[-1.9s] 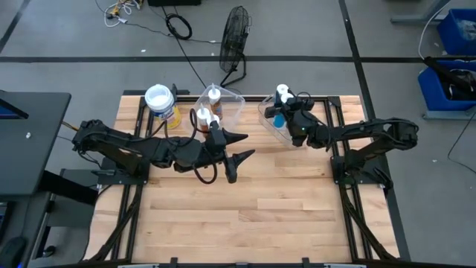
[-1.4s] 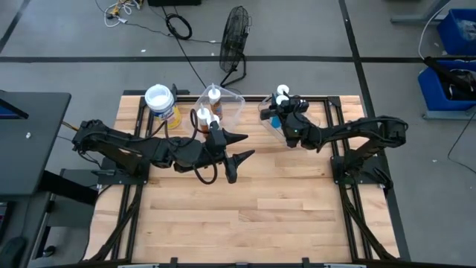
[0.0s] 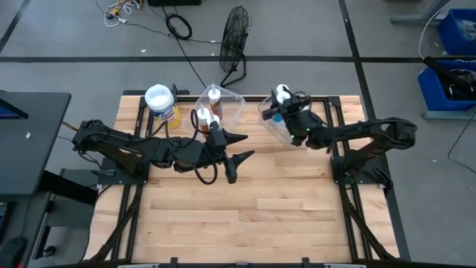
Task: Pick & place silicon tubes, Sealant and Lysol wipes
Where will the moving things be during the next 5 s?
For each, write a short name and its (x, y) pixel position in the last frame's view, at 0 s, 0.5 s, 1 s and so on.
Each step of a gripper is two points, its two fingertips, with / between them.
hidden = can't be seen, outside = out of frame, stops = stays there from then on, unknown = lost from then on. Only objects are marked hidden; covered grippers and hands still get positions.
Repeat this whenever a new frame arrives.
blue tube with white cap: (280, 108) (304, 111) (321, 119) (319, 116) (316, 117) (313, 119) (312, 119) (312, 120) (312, 122) (311, 123) (309, 124)
robot's right gripper: (271, 91)/(282, 88) (293, 92)/(303, 88) (319, 97)/(329, 96) (319, 94)/(329, 92) (311, 97)/(321, 95) (310, 99)/(320, 98) (307, 101)/(316, 100) (309, 101)/(318, 99) (311, 105)/(320, 105) (308, 106)/(317, 105) (303, 108)/(314, 106)

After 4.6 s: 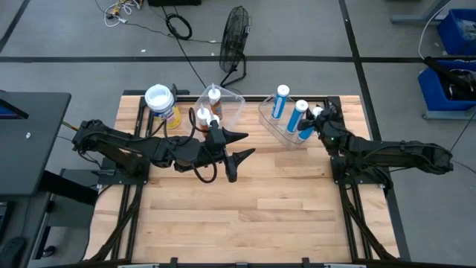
robot's left gripper: (249, 134)/(255, 148) (249, 134)/(255, 148) (248, 135)/(255, 148) (248, 135)/(255, 148) (248, 135)/(255, 149) (251, 142)/(255, 156) (249, 152)/(250, 156) (253, 151)/(253, 151) (227, 141)/(227, 141) (198, 135)/(198, 135) (185, 140)/(185, 140)
robot's right gripper: (307, 106)/(317, 105) (303, 108)/(314, 106) (304, 107)/(316, 105) (305, 102)/(317, 99) (308, 95)/(321, 92) (299, 100)/(306, 92) (298, 136)/(298, 136) (298, 140)/(298, 140) (293, 145)/(293, 145) (287, 144)/(287, 144) (280, 143)/(280, 143)

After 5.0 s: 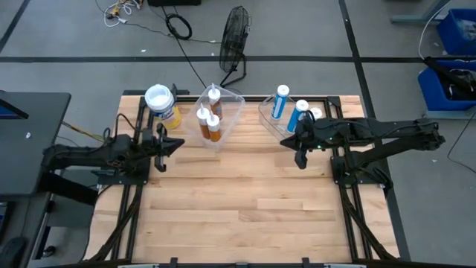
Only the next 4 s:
robot's left gripper: (185, 140)/(185, 140) (182, 143)/(182, 143) (186, 150)/(186, 150) stops
robot's right gripper: (280, 143)/(280, 143) (279, 143)/(279, 143) (279, 141)/(279, 141) (279, 140)/(279, 140) (290, 133)/(290, 133) (296, 124)/(296, 124) (326, 127)/(326, 126) (312, 141)/(312, 141) (304, 146)/(304, 145)

